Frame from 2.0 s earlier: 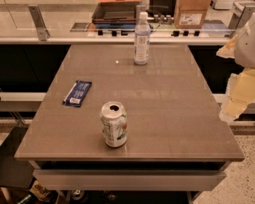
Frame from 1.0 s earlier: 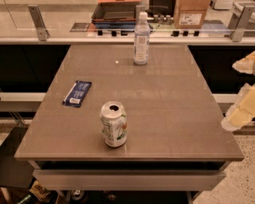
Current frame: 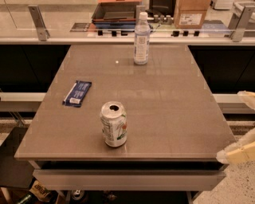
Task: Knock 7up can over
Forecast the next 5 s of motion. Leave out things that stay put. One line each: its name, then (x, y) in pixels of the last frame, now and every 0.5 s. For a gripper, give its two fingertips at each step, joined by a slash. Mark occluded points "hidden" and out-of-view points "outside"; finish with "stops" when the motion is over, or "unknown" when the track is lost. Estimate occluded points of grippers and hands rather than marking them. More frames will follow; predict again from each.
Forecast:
robot gripper: (238, 94)/(218, 158) (230, 92)/(212, 160) (226, 91)/(209, 163) (212, 95)/(197, 167) (193, 97)/(180, 172) (171, 98)/(156, 172) (152, 96)/(134, 168) (141, 98)/(124, 166) (138, 100)/(120, 165) (135, 100)/(117, 163) (131, 100)/(112, 159)

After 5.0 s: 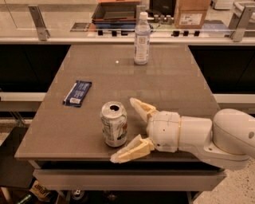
7up can: (114, 124) (114, 123) (114, 117) (113, 114) (112, 103) (118, 105) (123, 107) (127, 109) (126, 109) (124, 107) (121, 106)
robot gripper: (131, 100)/(112, 159) (125, 105)/(107, 145) (119, 113)/(106, 134) (117, 109)/(105, 131) (116, 95)/(106, 121) (119, 94)/(116, 122) (123, 94)/(125, 124) (125, 95)/(130, 124) (124, 94)/(129, 124) (119, 89)/(128, 119) (113, 89)/(127, 115)

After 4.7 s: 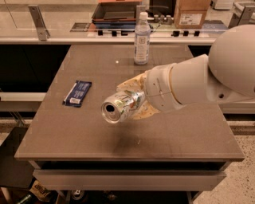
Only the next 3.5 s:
7up can: (123, 106) (120, 107) (119, 109) (120, 111) (121, 111) (120, 111) (118, 110) (117, 109)
robot gripper: (117, 88)/(127, 117) (111, 89)/(127, 113) (109, 92)/(129, 114) (111, 95)/(131, 114) (111, 96)/(131, 115) (110, 95)/(131, 114) (108, 94)/(130, 113) (106, 92)/(130, 111)

